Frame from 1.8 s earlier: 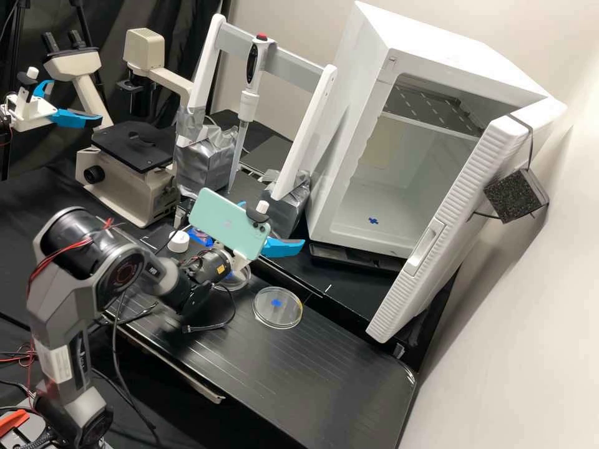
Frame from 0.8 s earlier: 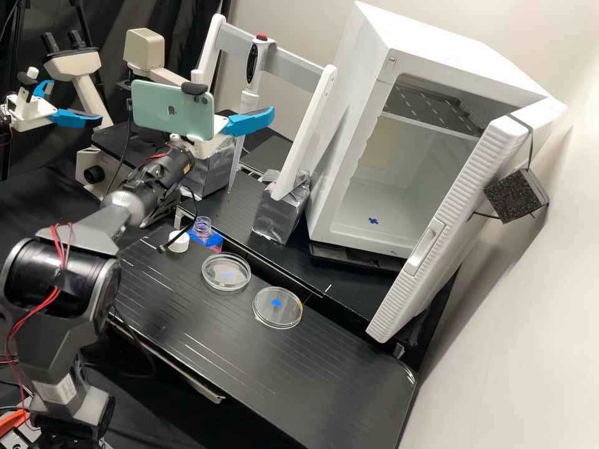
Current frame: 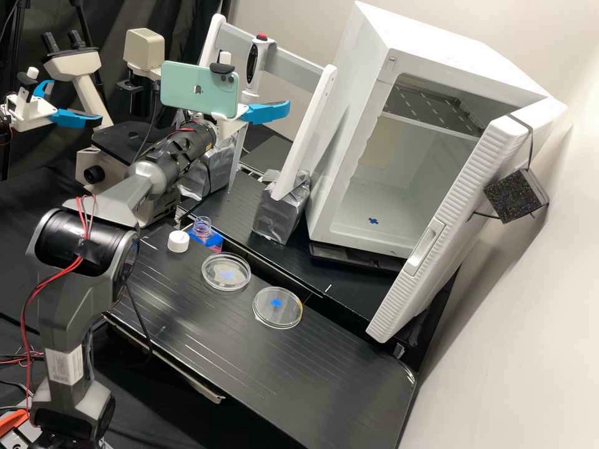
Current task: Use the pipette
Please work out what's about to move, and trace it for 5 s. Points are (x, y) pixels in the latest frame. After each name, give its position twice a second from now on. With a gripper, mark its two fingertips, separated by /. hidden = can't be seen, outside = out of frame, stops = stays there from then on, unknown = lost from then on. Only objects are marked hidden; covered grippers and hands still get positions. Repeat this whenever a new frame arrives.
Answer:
white pipette with red button: (247, 108) (247, 108) (247, 108) (247, 108) (250, 109) (248, 108) (248, 103) (255, 99) (266, 99) (254, 102) (238, 123)
robot's right gripper: (263, 97)/(250, 94) (263, 100)/(250, 97) (263, 100)/(250, 97) (263, 100)/(250, 97) (263, 101)/(250, 98) (261, 101)/(248, 97) (259, 99)/(245, 95) (271, 86)/(258, 82) (279, 94)/(265, 88) (276, 95)/(262, 85) (242, 124)/(228, 117)

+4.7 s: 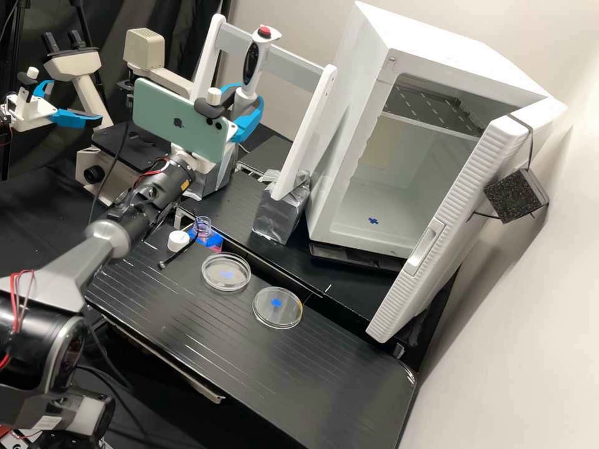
white pipette with red button: (245, 103) (234, 137) (234, 138) (232, 144) (227, 157) (221, 166) (218, 177) (216, 186) (218, 181) (226, 160) (234, 147)
robot's right gripper: (257, 102)/(242, 94) (248, 133)/(234, 126) (249, 135)/(235, 127) (244, 134)/(231, 127) (242, 153)/(229, 146) (229, 163)/(216, 155) (230, 176)/(217, 169) (226, 187)/(214, 181) (226, 188)/(214, 182) (233, 165)/(220, 157) (247, 135)/(232, 126)

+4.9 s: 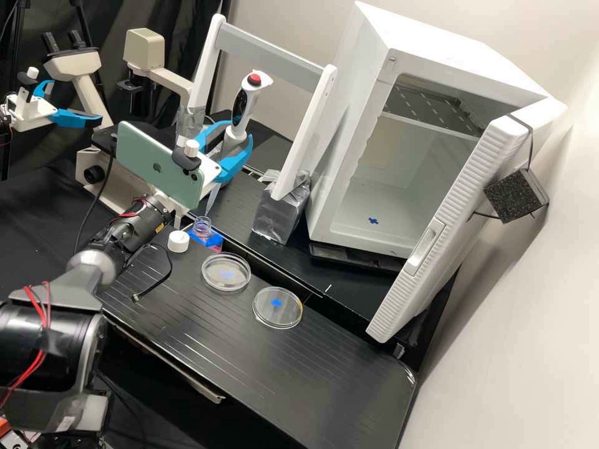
white pipette with red button: (232, 144) (242, 158) (253, 171) (250, 159) (245, 140) (237, 90) (238, 72) (250, 94) (254, 102) (249, 105) (246, 107)
robot's right gripper: (245, 141)/(232, 132) (252, 149)/(236, 142) (274, 175)/(259, 167) (268, 169)/(252, 162) (254, 157)/(238, 150) (251, 89)/(234, 84) (250, 65)/(235, 62) (264, 82)/(250, 79) (269, 90)/(255, 86) (261, 97)/(248, 94) (283, 106)/(220, 93)

